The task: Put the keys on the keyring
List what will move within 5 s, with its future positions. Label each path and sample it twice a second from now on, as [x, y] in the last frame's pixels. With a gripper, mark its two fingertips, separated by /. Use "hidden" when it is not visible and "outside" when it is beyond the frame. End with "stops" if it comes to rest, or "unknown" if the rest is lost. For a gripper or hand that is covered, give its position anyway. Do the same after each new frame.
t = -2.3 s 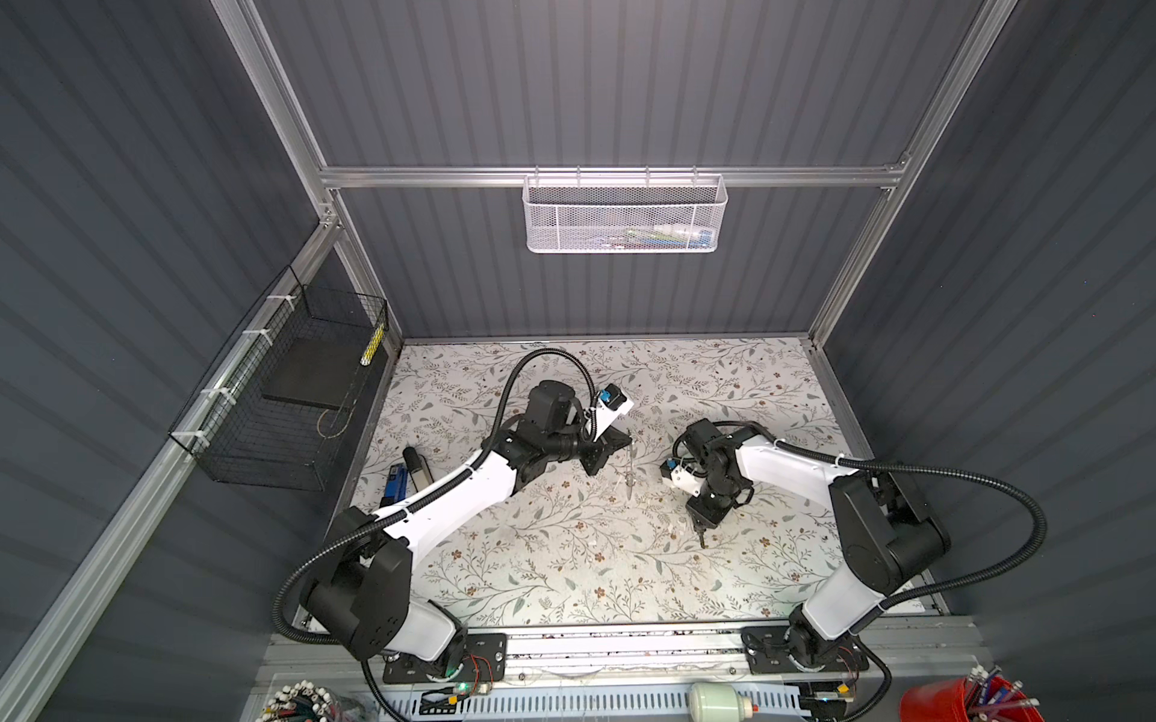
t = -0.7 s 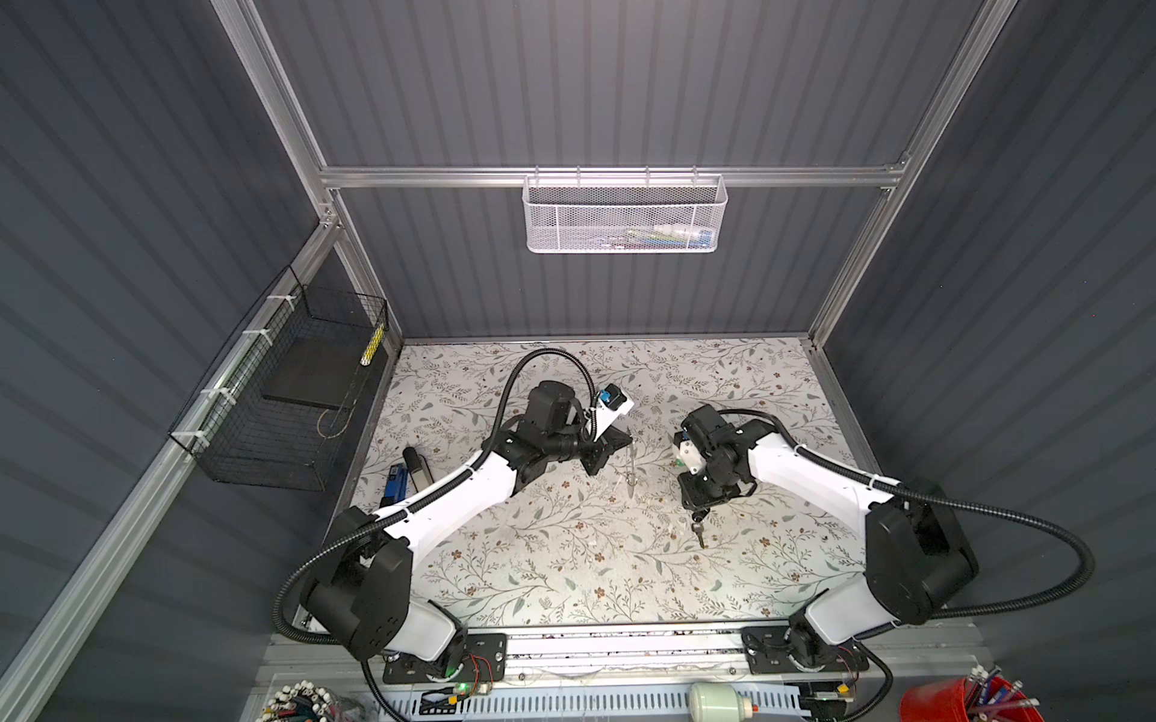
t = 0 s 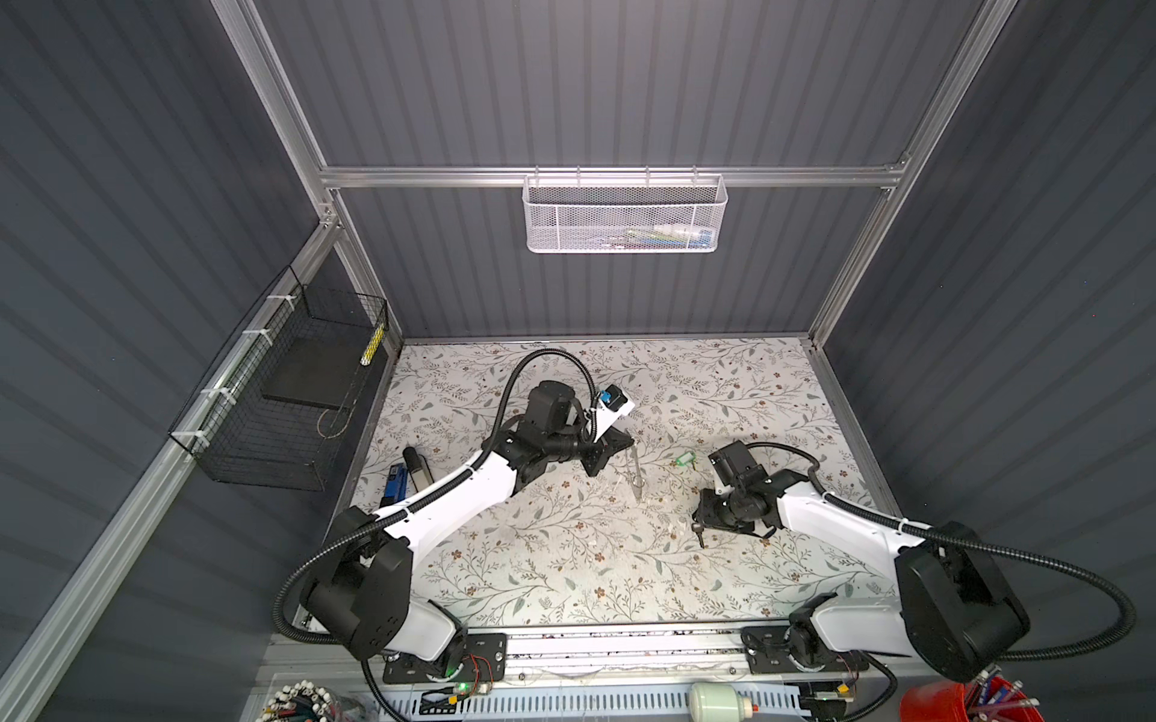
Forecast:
keyring with long metal tag: [634, 471] [634, 472] [634, 473] [636, 471] [638, 472] [639, 477] [636, 490] [630, 501] [623, 502] [629, 497] [633, 498]
black-headed key: [699, 532] [698, 532] [697, 532] [695, 532] [691, 523] [679, 500] [671, 493] [662, 497] [646, 498] [640, 482] [641, 475]
robot's left gripper: [632, 442]/[632, 442] [632, 443]/[633, 444] [633, 445]/[633, 445] [633, 444]/[633, 445] [634, 443]/[634, 444] [634, 453]/[634, 453] [635, 466]/[635, 466] [633, 483]/[633, 483] [634, 476]/[634, 476] stops
robot's right gripper: [699, 517]/[712, 519] [693, 516]/[704, 518] [693, 523]/[704, 525] [694, 525]/[701, 526] [697, 522]/[697, 522] [689, 498]/[689, 498] [680, 490]/[680, 490] [669, 488]/[669, 488] [650, 494]/[650, 493] [640, 481]/[641, 481] [642, 477]/[642, 477]

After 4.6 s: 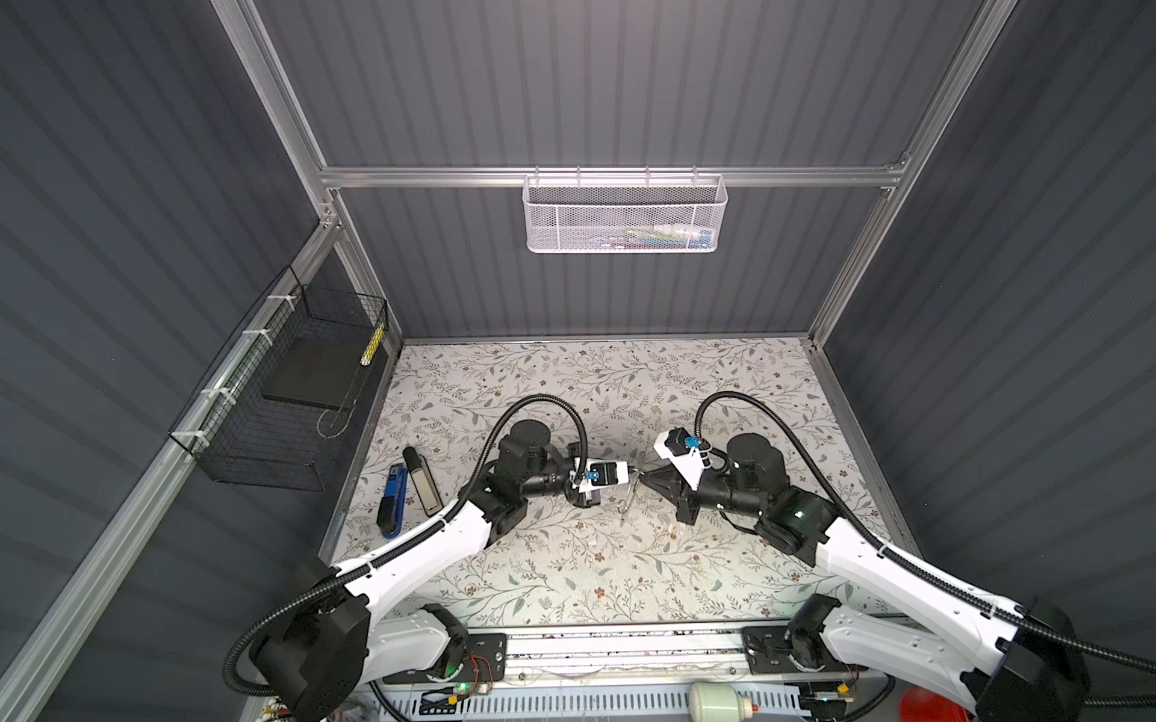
robot's left gripper: [633, 469]/[633, 469] [632, 469]/[632, 469] [631, 467]/[631, 468] [633, 468]/[633, 468] [641, 463]/[641, 463] [645, 456]/[645, 456] stops
robot's right gripper: [641, 478]/[641, 478] [642, 476]/[642, 476] [643, 472]/[643, 472] [643, 472]/[643, 472] [647, 475]/[651, 465] [663, 467]/[669, 448] [650, 460]/[655, 445] [652, 459]/[654, 452] [650, 458]/[650, 456] [650, 460]/[650, 460] [656, 478]/[656, 478]

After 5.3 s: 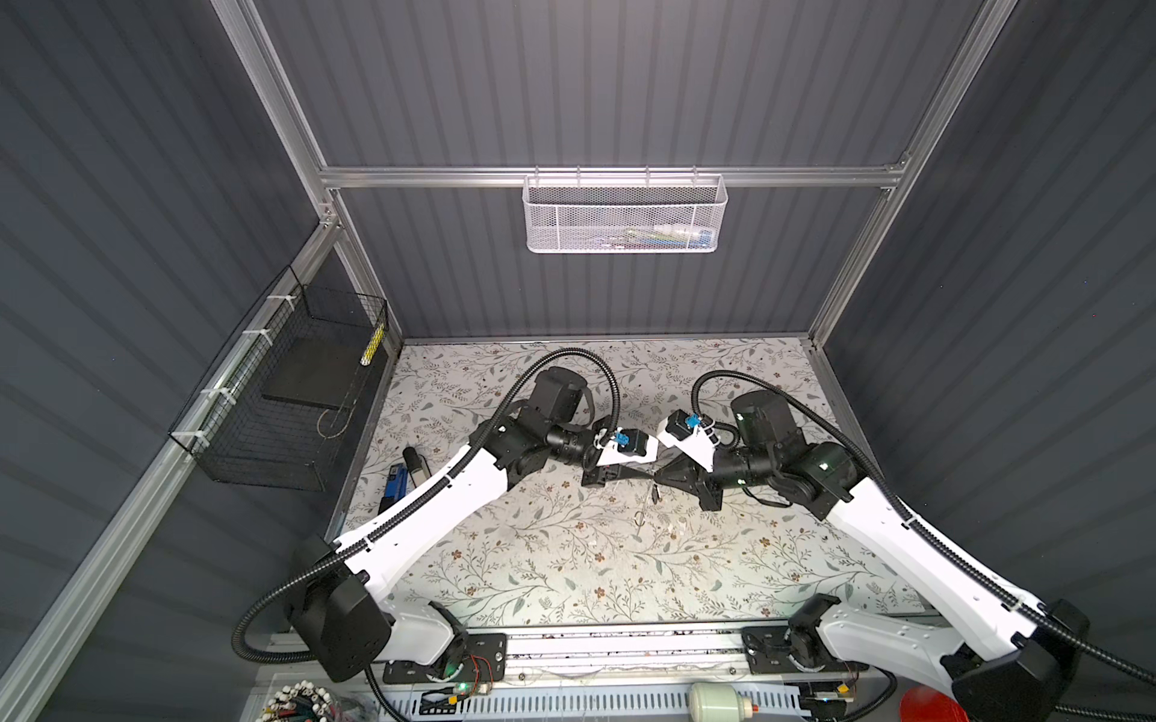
keyring with long metal tag: [643, 498] [647, 501] [654, 490] [657, 479] [659, 471] [665, 462] [669, 459] [667, 459] [660, 457] [652, 463] [644, 475]
black-headed key: [654, 491] [655, 490] [659, 482] [664, 468] [669, 454] [673, 445] [678, 438] [674, 440] [666, 445] [668, 452] [665, 464]
robot's left gripper: [654, 458]/[652, 475] [654, 469]/[653, 477] [658, 470]/[658, 470] [664, 450]/[664, 450] [666, 438]/[666, 438] [668, 429]/[668, 429] [670, 424]/[670, 425] [668, 418]/[668, 418] [664, 422]/[664, 422] [658, 428]/[658, 428] [658, 442]/[659, 443]
robot's right gripper: [656, 478]/[656, 478] [657, 478]/[657, 477] [663, 480]/[669, 465] [669, 479]/[677, 463] [670, 451]/[678, 440] [670, 449]/[675, 441] [675, 440]/[676, 439] [666, 437]/[667, 436] [659, 448]/[662, 442] [680, 447]/[683, 439] [666, 446]/[668, 440]

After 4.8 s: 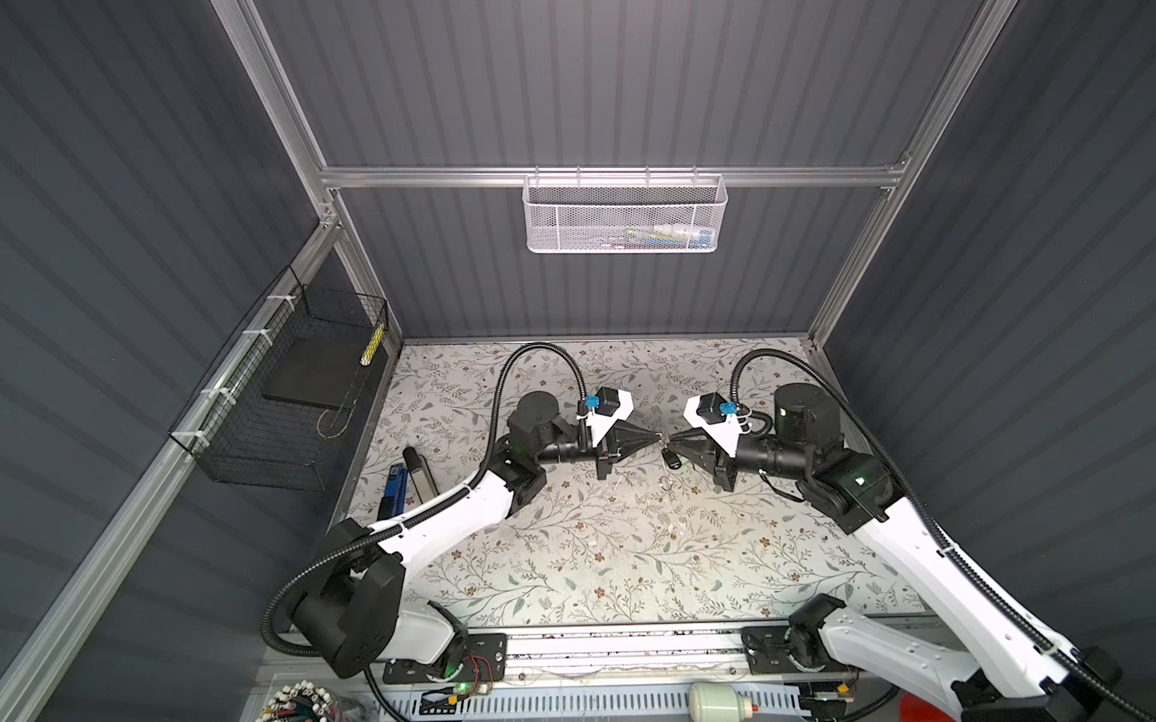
keyring with long metal tag: [647, 467] [645, 479] [651, 482] [653, 488] [655, 493] [658, 499] [659, 499] [659, 496] [658, 492] stops
black-headed key: [670, 457] [662, 467] [662, 470] [663, 476] [664, 482] [666, 486] [668, 486] [667, 483] [667, 478] [665, 473] [668, 468]
robot's left gripper: [658, 437]/[658, 437] [659, 445]/[659, 445] [659, 447]/[659, 447] [659, 445]/[659, 446] [660, 432]/[662, 449] [660, 439]/[660, 457] [669, 452]/[668, 467] [668, 452]/[667, 463] [668, 460]/[668, 460] [666, 464]/[666, 464] [668, 450]/[668, 450]
robot's right gripper: [669, 445]/[671, 439] [665, 447]/[666, 441] [663, 448]/[664, 446] [661, 451]/[662, 448] [665, 459]/[665, 459] [670, 474]/[670, 474] [669, 471]/[669, 471] [670, 470]/[670, 470] [671, 467]/[672, 461] [682, 466]/[691, 446] [686, 474]/[697, 454]

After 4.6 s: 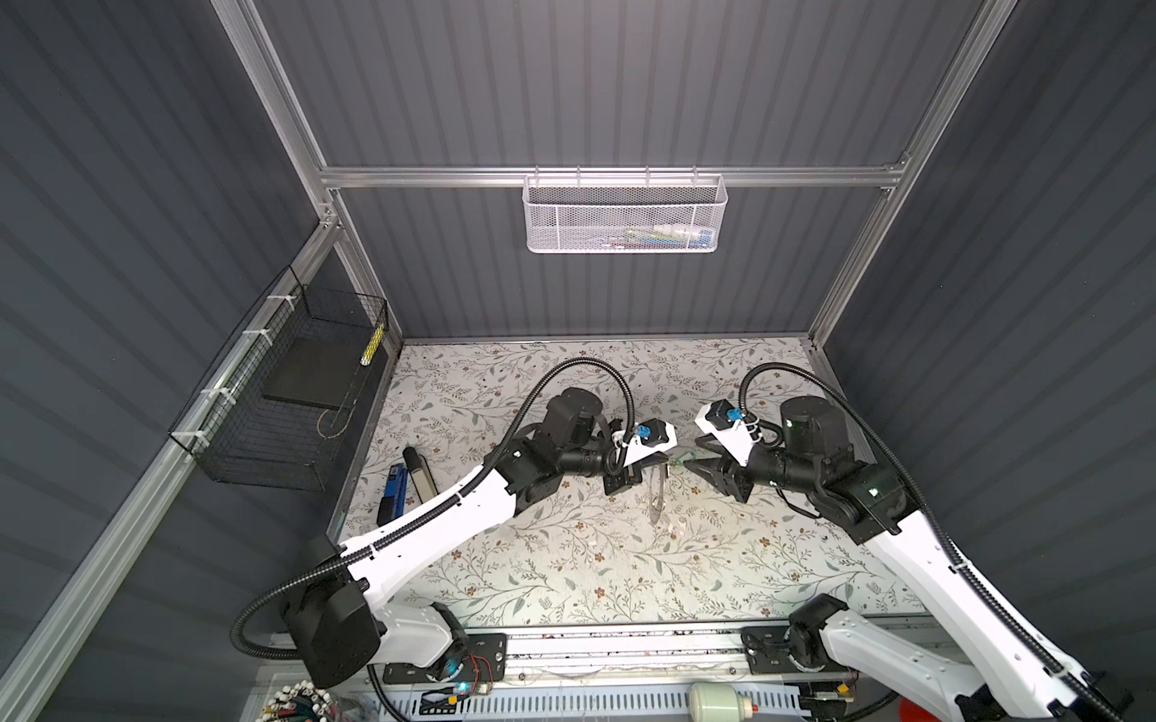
keyring with long metal tag: [656, 489] [661, 484] [667, 478] [671, 475] [673, 473] [668, 467] [664, 461] [664, 461] [664, 467] stops
black-headed key: [665, 471] [669, 467] [673, 463] [676, 460] [677, 457] [673, 452] [670, 446] [670, 449] [672, 456] stops
robot's left gripper: [665, 459]/[665, 459] [670, 447]/[670, 447] [675, 442]/[675, 443] [676, 442]/[676, 442] [678, 438]/[678, 438] [682, 429]/[683, 430] [680, 421]/[681, 421] [669, 423]/[669, 424] [673, 434]/[673, 434] stops
robot's right gripper: [685, 463]/[696, 443] [683, 479]/[694, 458] [674, 463]/[683, 446] [674, 454]/[676, 451] [677, 449]/[678, 448] [674, 440]/[675, 439] [672, 457]/[682, 440] [693, 457]/[700, 440] [683, 448]/[686, 436] stops

